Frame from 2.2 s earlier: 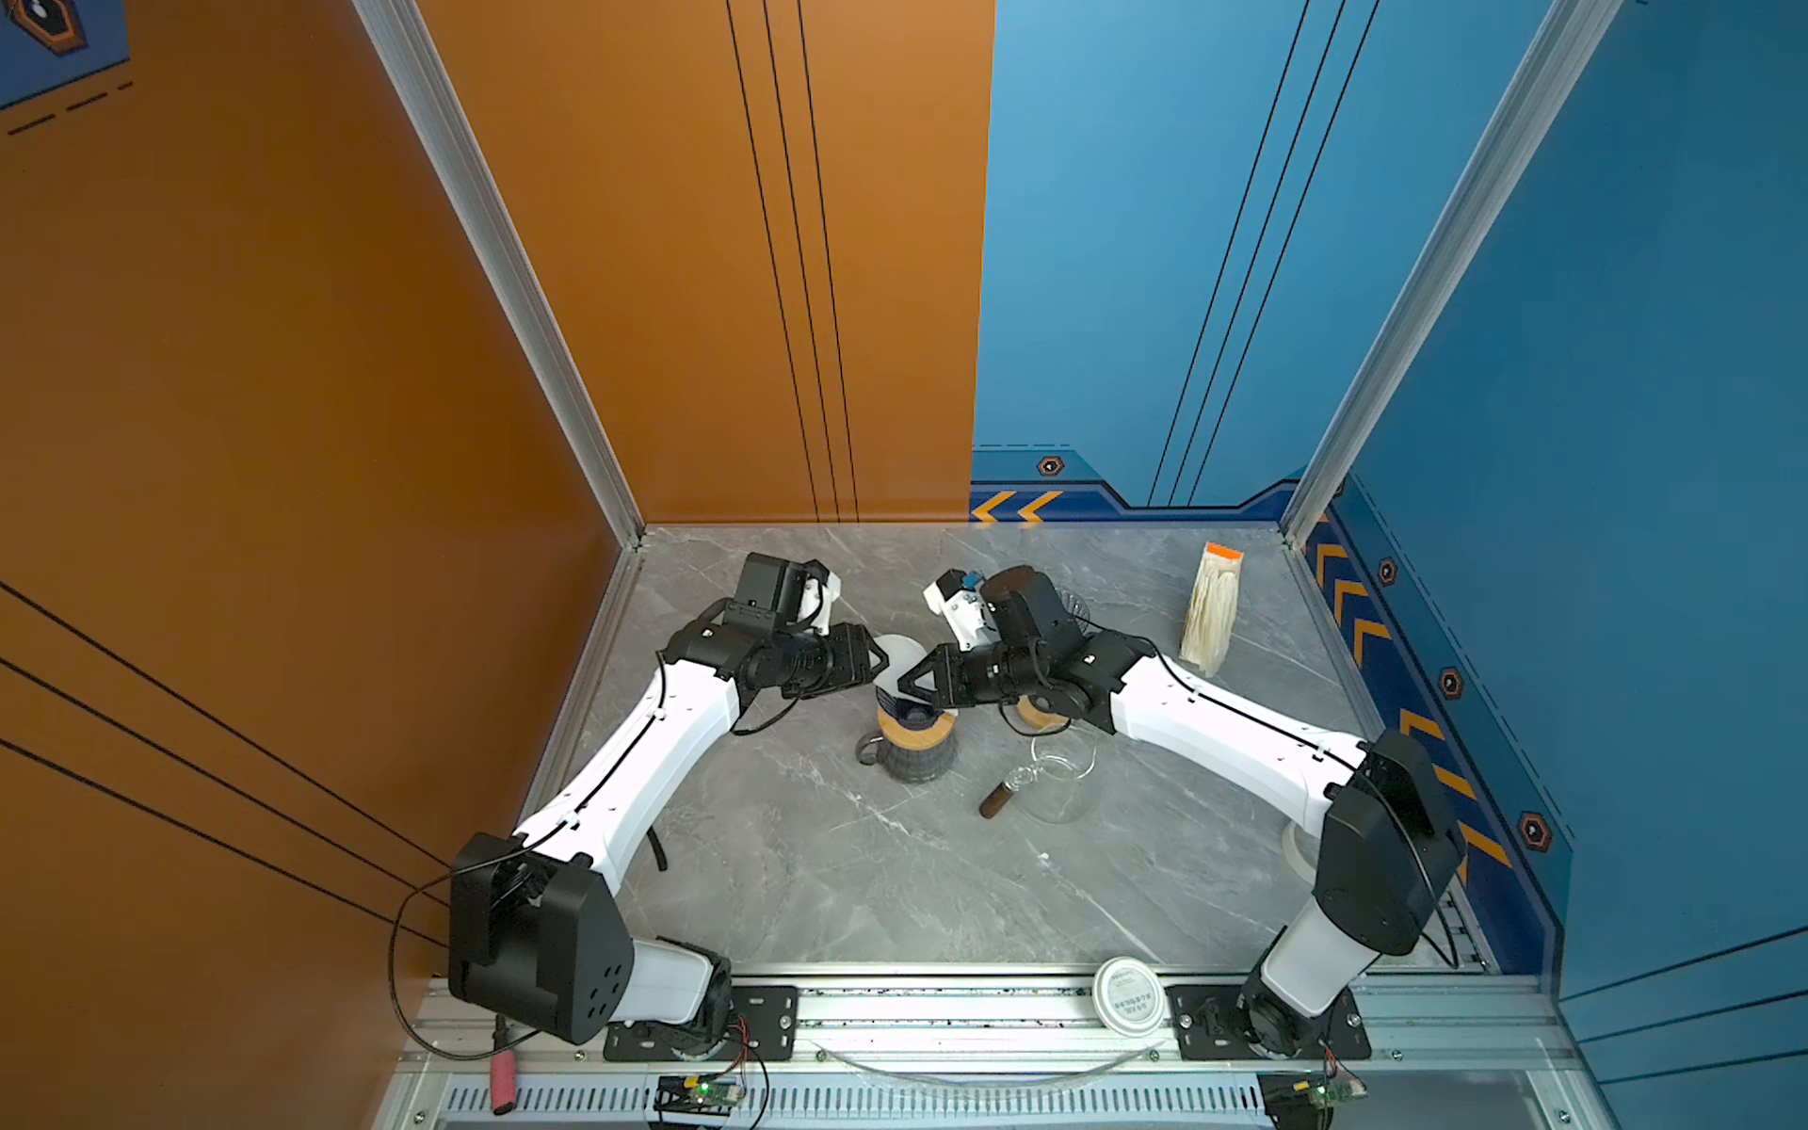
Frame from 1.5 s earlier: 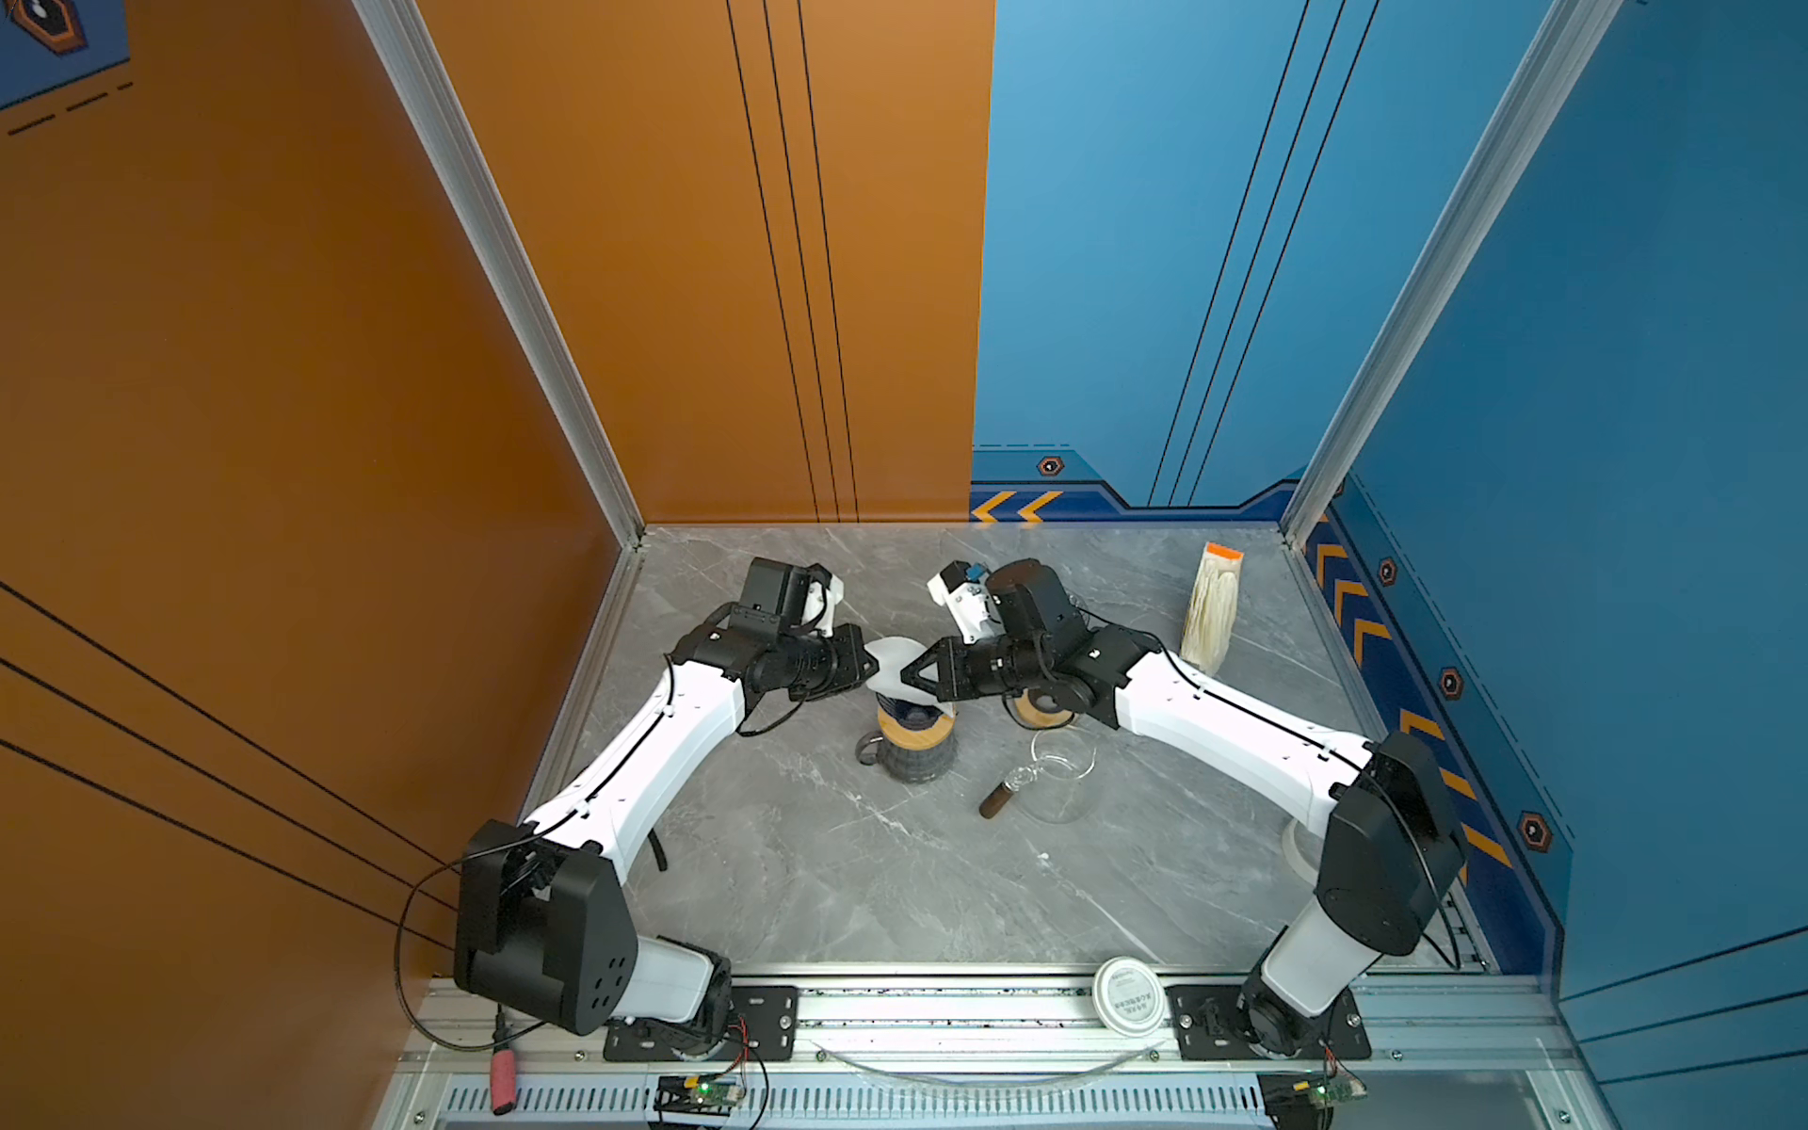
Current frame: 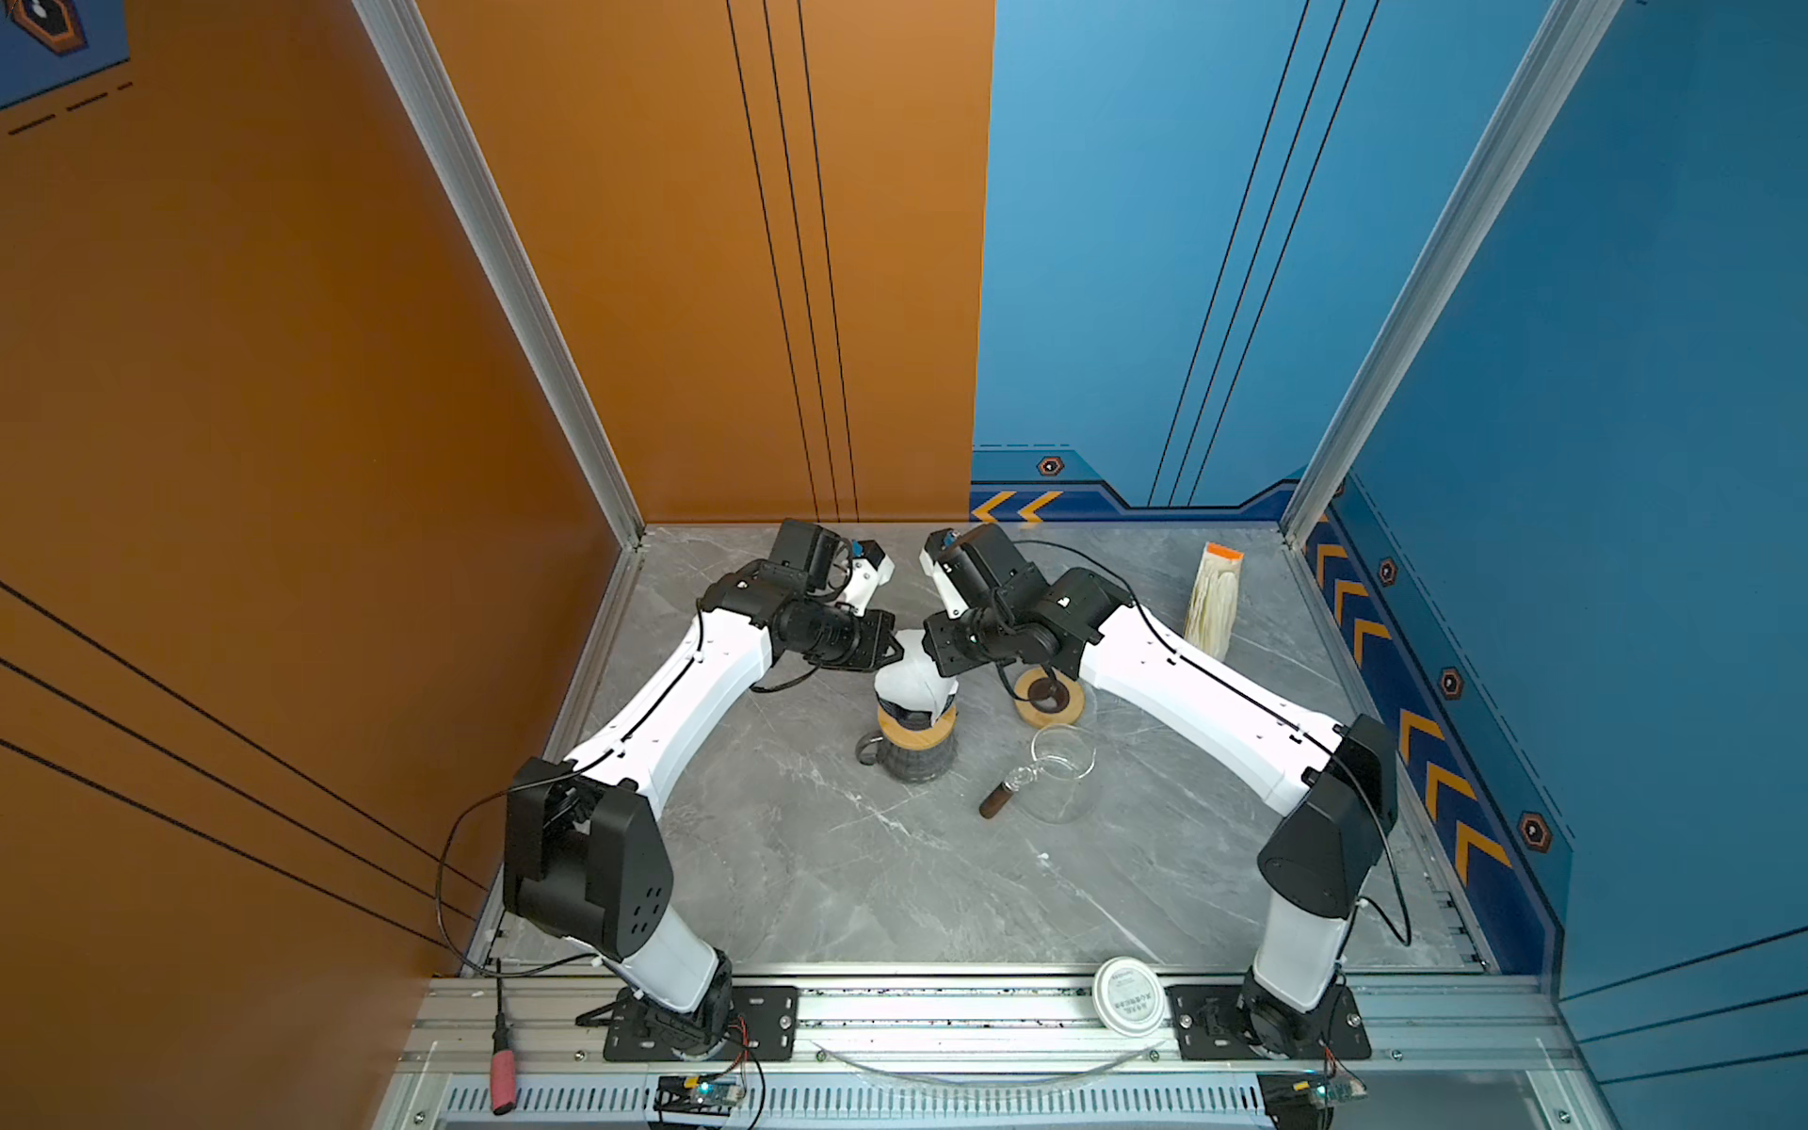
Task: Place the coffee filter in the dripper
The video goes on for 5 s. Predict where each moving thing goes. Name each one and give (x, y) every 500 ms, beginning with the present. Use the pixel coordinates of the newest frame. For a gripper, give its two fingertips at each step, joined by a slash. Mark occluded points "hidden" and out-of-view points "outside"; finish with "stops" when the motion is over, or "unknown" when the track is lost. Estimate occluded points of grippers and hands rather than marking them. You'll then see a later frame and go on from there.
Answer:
robot's right gripper: (928, 645)/(945, 639) (940, 652)/(955, 647) (958, 649)/(959, 649) (955, 659)/(956, 659) (946, 653)/(947, 653) (938, 660)/(939, 660) (938, 660)/(939, 660) (938, 659)/(939, 659) (932, 663)/(932, 663) (937, 676)/(948, 675) (942, 678)/(957, 676)

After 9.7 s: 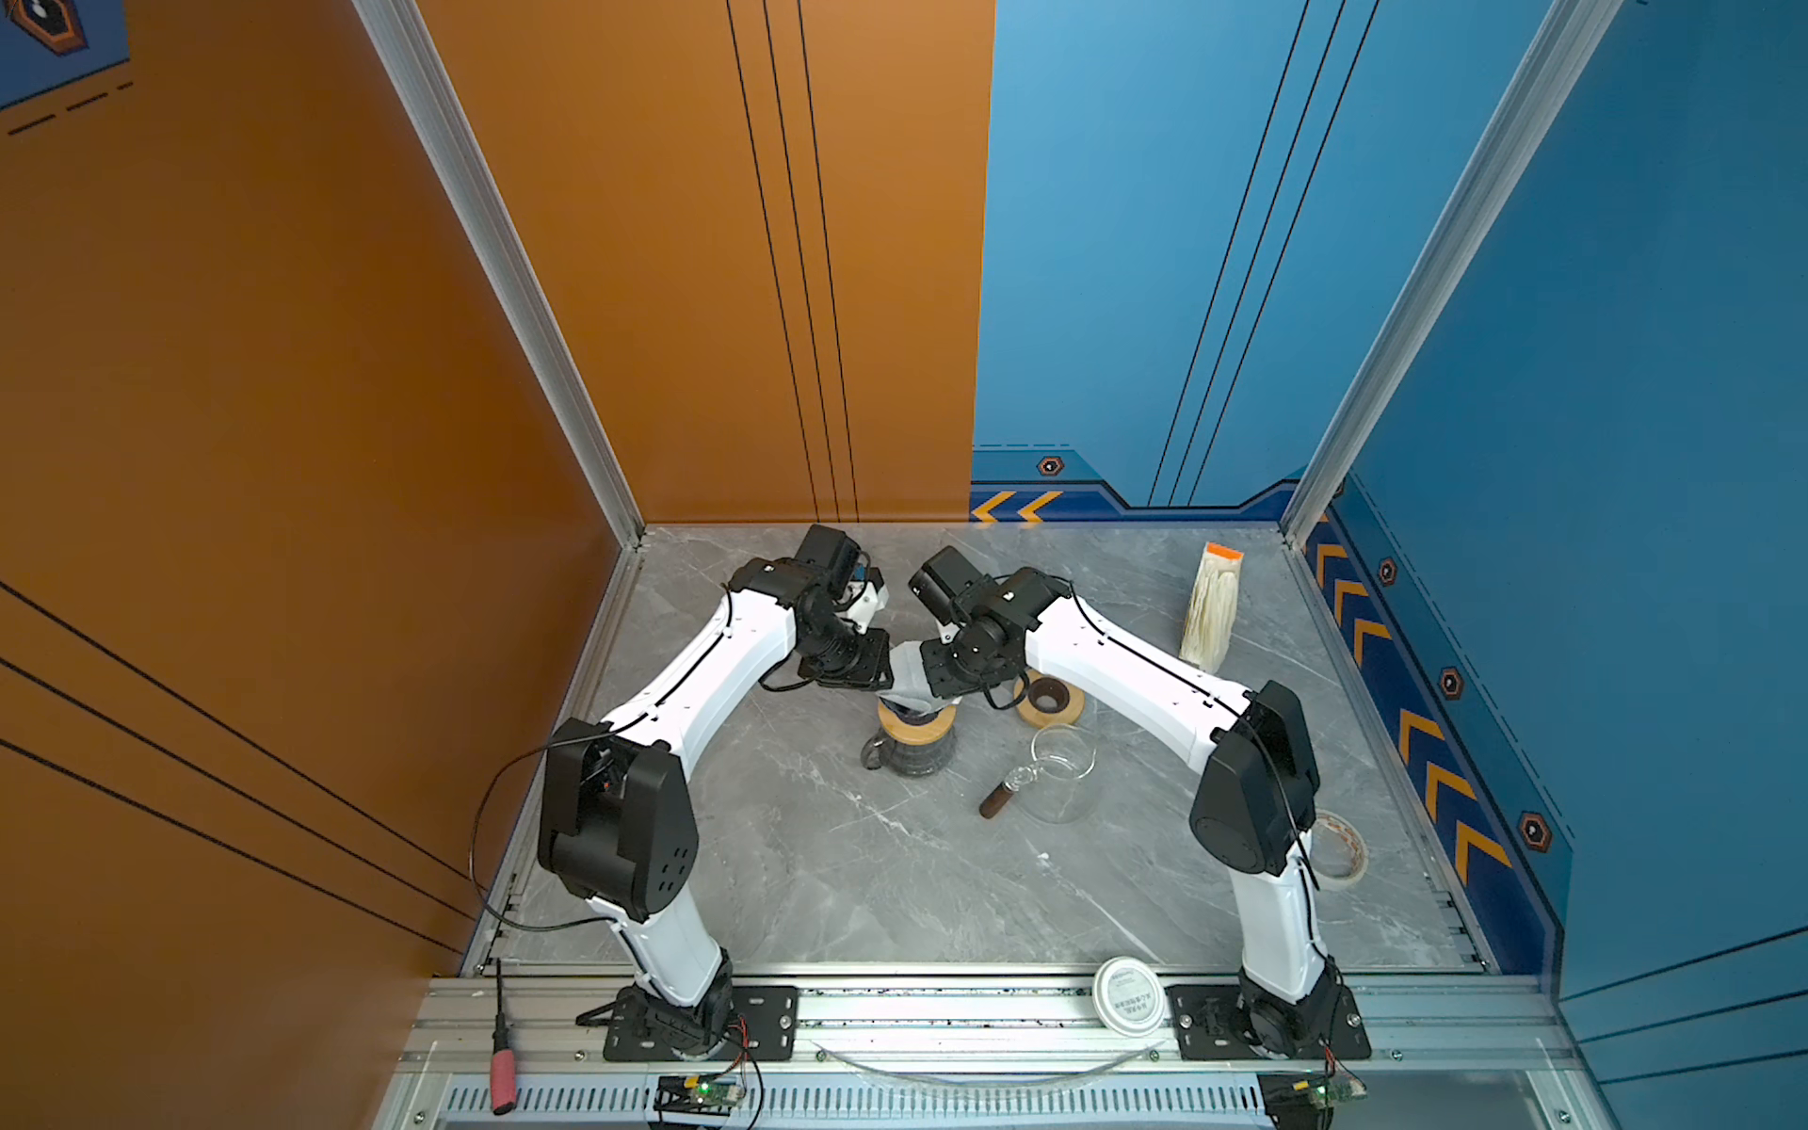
robot's left gripper: (868, 682)/(891, 684) (866, 682)/(891, 684) (864, 666)/(896, 668) (854, 633)/(895, 638) (836, 603)/(903, 617) (823, 639)/(890, 657) (806, 646)/(873, 660) (804, 646)/(870, 659) (807, 644)/(872, 657) (812, 642)/(877, 654) (825, 630)/(889, 644)
robot's right gripper: (941, 683)/(959, 679) (938, 685)/(957, 681) (933, 675)/(958, 670) (955, 644)/(984, 639) (1082, 661)/(1115, 670) (1102, 691)/(1122, 709) (1076, 692)/(1094, 712) (1061, 688)/(1075, 706) (1060, 692)/(1068, 703) (1062, 676)/(1066, 680) (1063, 652)/(1066, 655)

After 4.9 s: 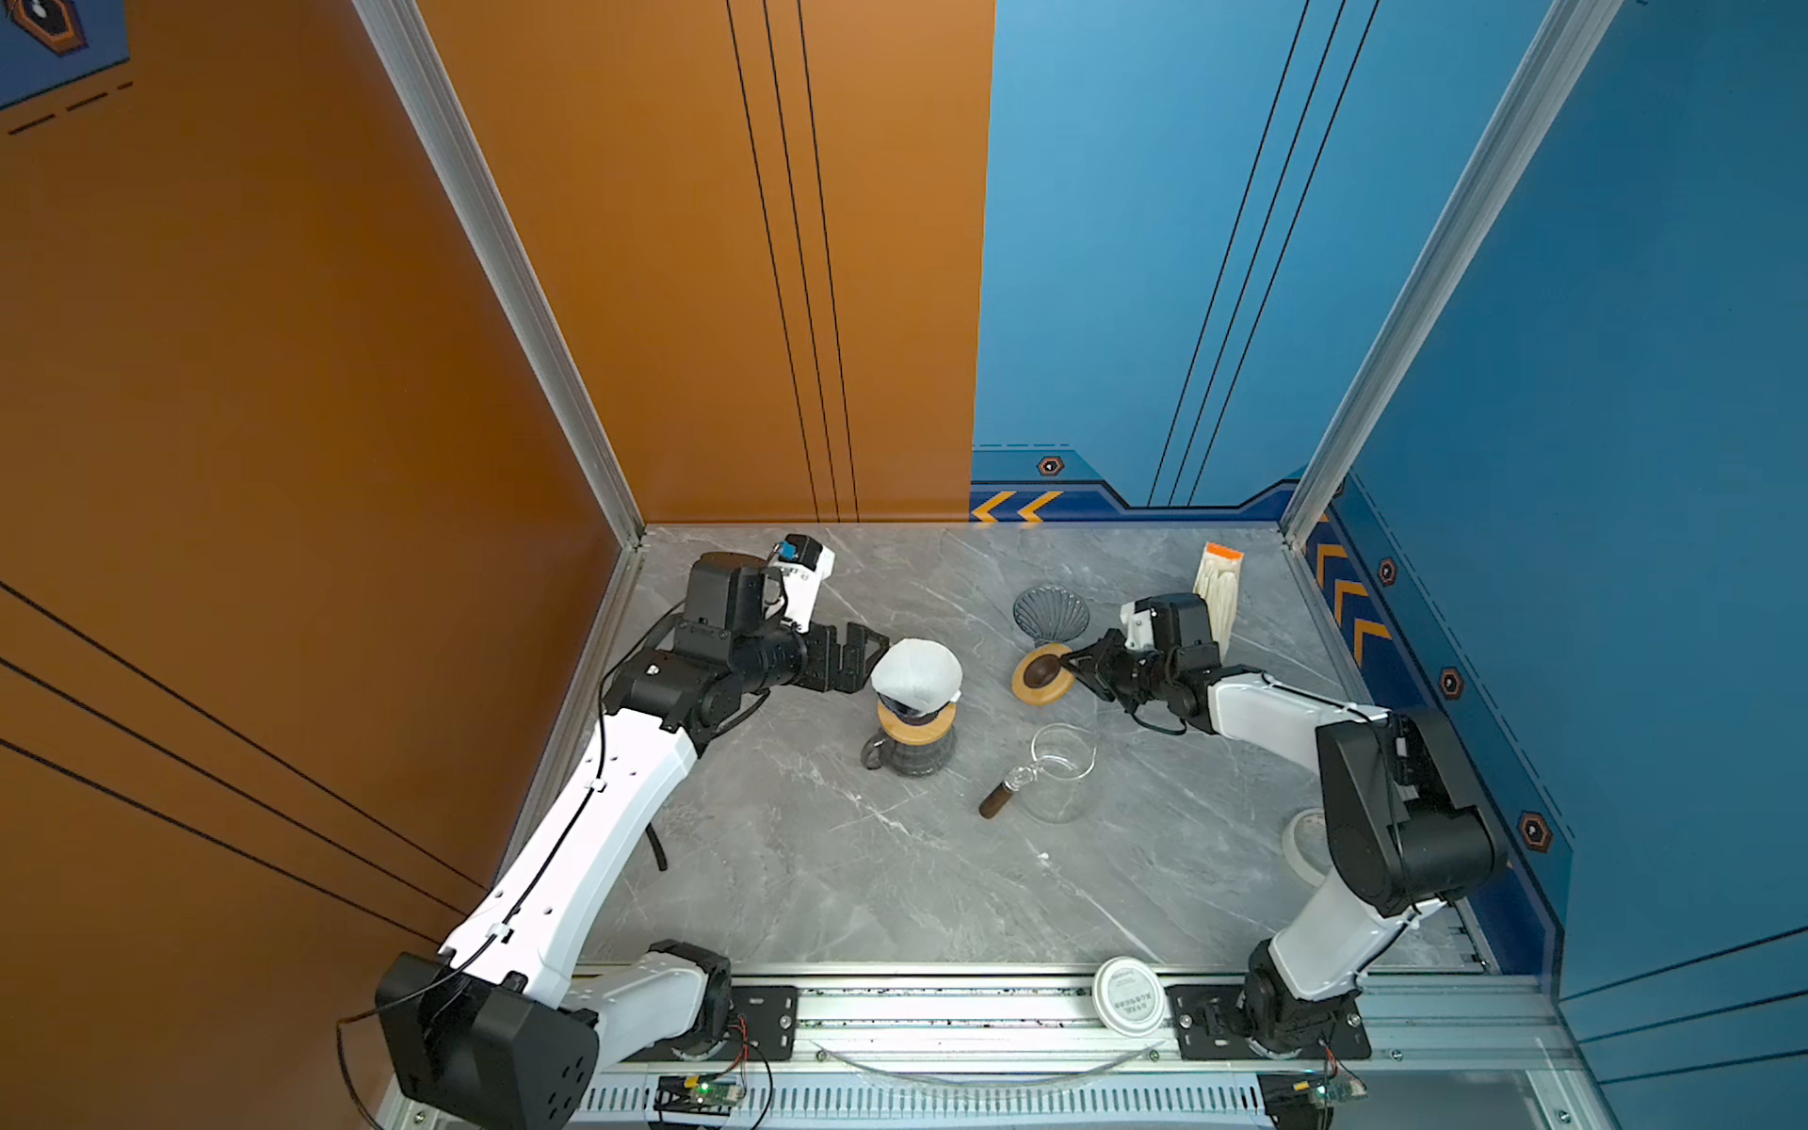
wooden ring holder: (1042, 672) (1048, 636) (1054, 650) (1051, 689) (1051, 724) (1054, 732) (1061, 743) (1066, 755) (1068, 762) (1068, 748) (1068, 734)
grey ribbed glass dripper cone: (1051, 613) (1051, 593) (1030, 591) (1008, 602) (998, 607) (1009, 602) (1031, 593) (1041, 593) (1026, 595) (1016, 599) (1007, 604)
robot's left gripper: (822, 632)/(886, 645) (839, 629)/(902, 646) (840, 630)/(903, 647) (855, 651)/(915, 672) (860, 662)/(919, 683) stops
robot's right gripper: (1064, 663)/(1067, 666) (1073, 627)/(1075, 630) (1076, 636)/(1078, 639) (1075, 679)/(1077, 682) (1074, 712)/(1076, 715) (1079, 721)/(1081, 724) (1084, 726)/(1086, 729) (1095, 751)/(1097, 753) (1095, 752)/(1096, 754) (1095, 733)/(1096, 736) (1092, 723)/(1094, 726)

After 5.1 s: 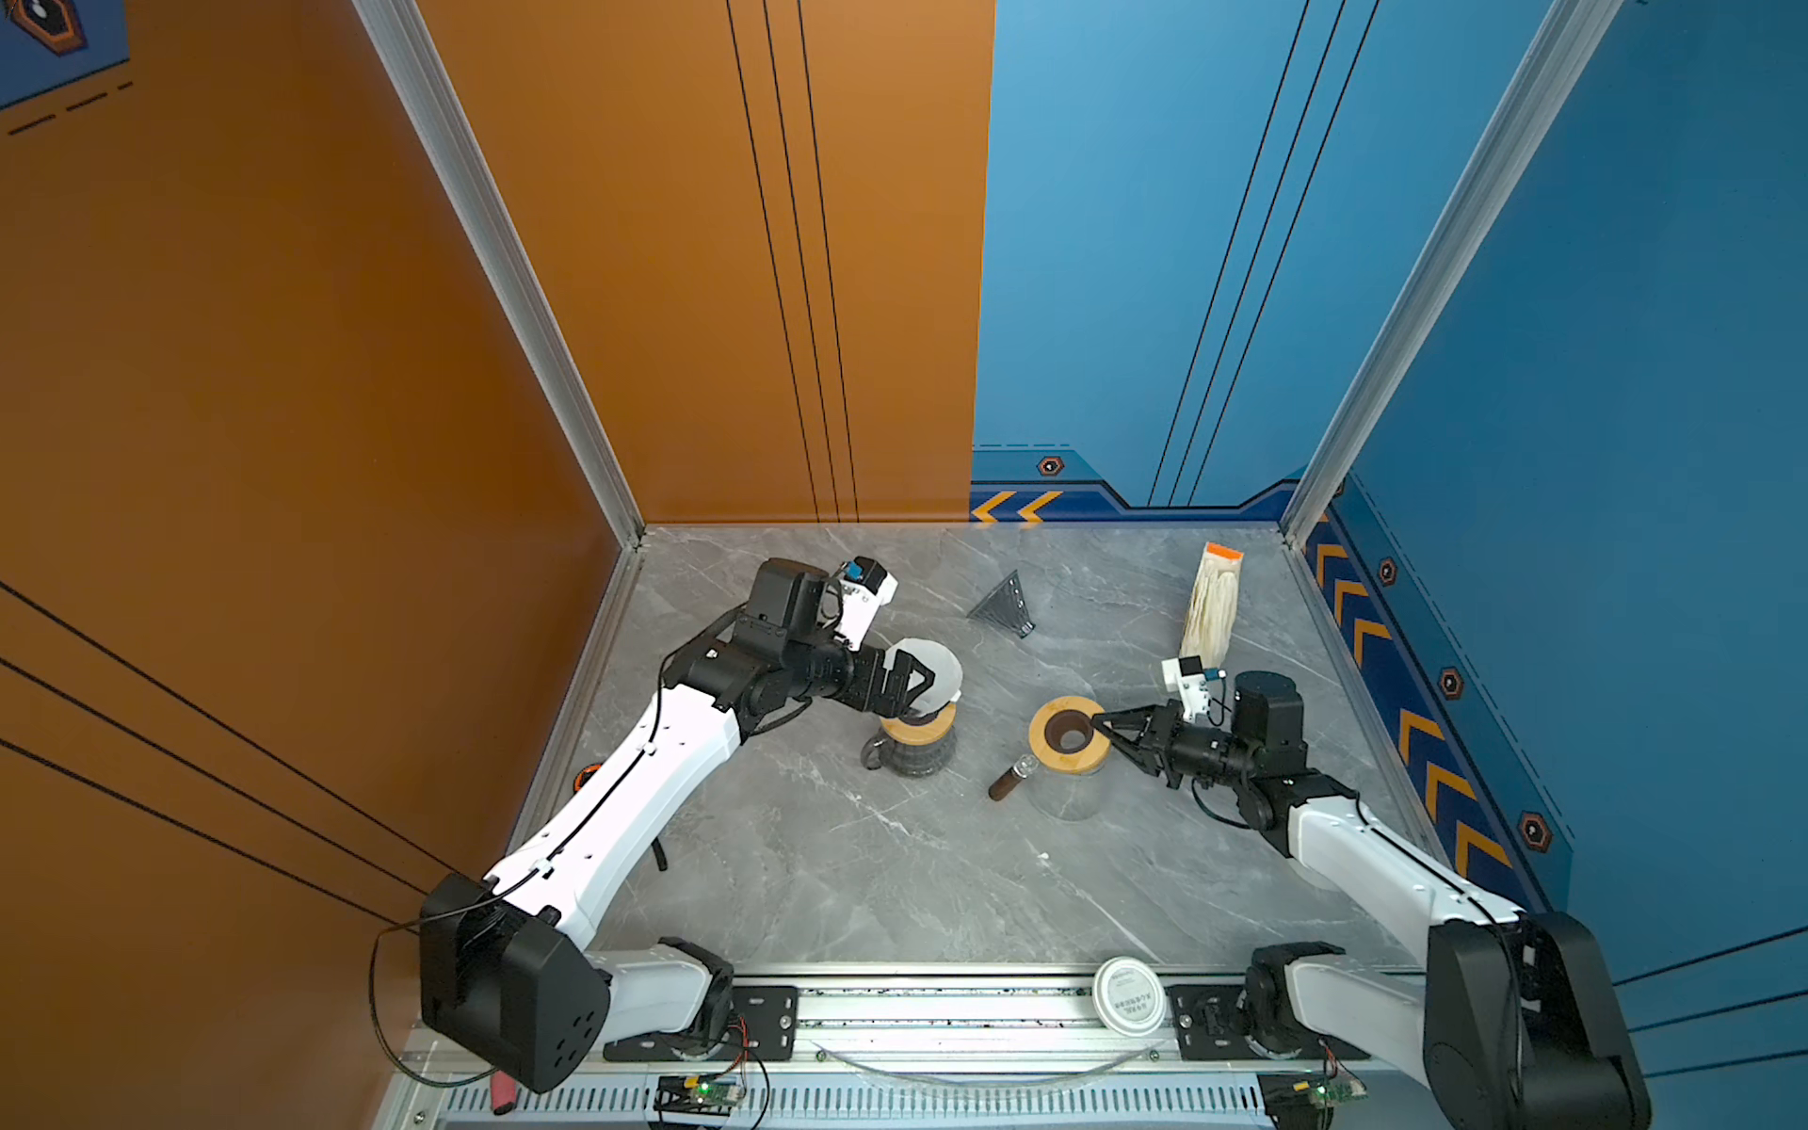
robot's left gripper: (874, 657)/(932, 680) (874, 657)/(932, 680) (875, 657)/(932, 680) (875, 654)/(932, 677) (868, 633)/(926, 655) (855, 628)/(915, 647) (845, 629)/(905, 646) stops
robot's right gripper: (1095, 725)/(1097, 727) (1107, 736)/(1112, 745) (1115, 733)/(1123, 746) (1129, 705)/(1145, 721) (1115, 621)/(1139, 636) (1052, 571)/(1086, 583) (1009, 575)/(1051, 582) (1006, 566)/(1053, 566) stops

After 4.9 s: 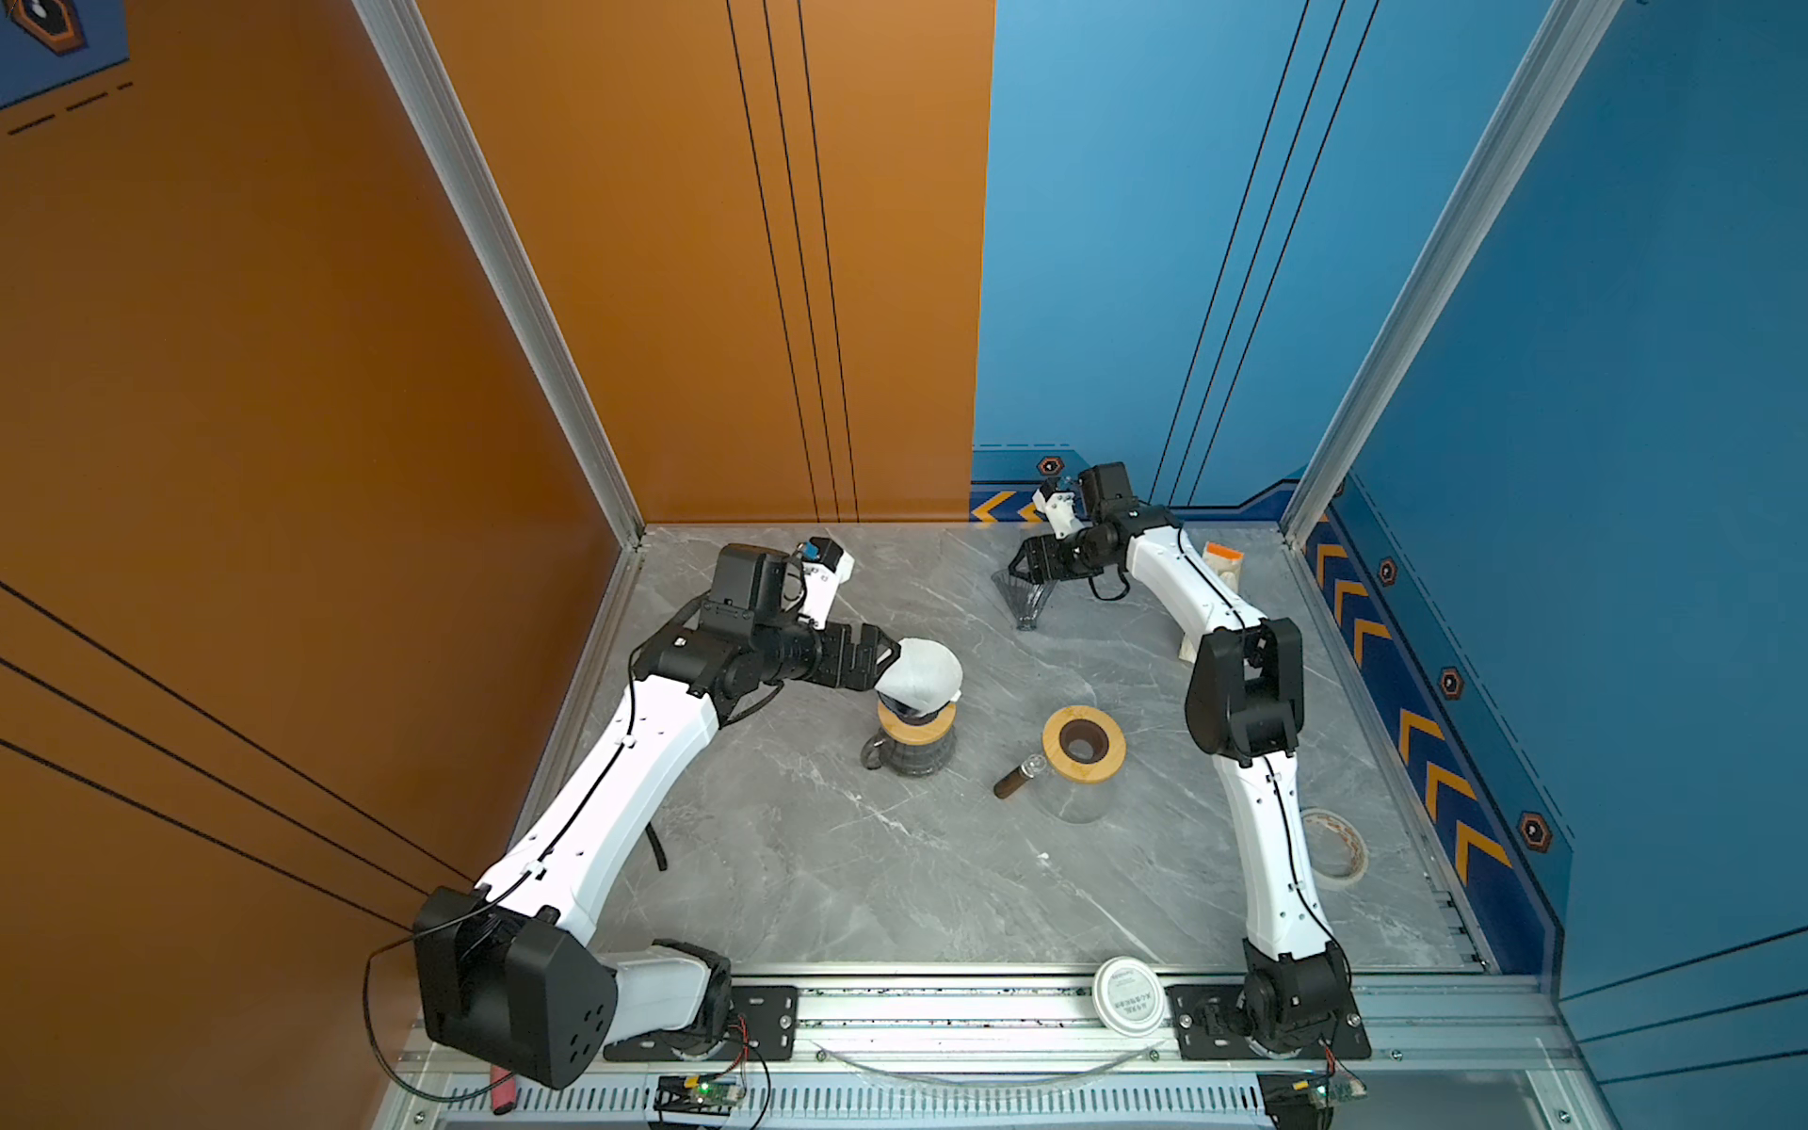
grey ribbed glass dripper cone: (1025, 593) (1025, 596) (1028, 602) (1027, 606) (1029, 607) (1030, 607) (1037, 606) (1065, 599) (1102, 642) (1111, 691) (1104, 705)
robot's right gripper: (1014, 568)/(1048, 564) (1018, 600)/(1048, 597) (1015, 594)/(1036, 592) (1018, 602)/(1029, 602) (1022, 602)/(1030, 602) (1025, 602)/(1029, 602) (1031, 594)/(1032, 594) (1059, 562)/(1060, 562) (1094, 645)/(1096, 644) (1090, 704)/(1091, 703) (1076, 714)/(1077, 713)

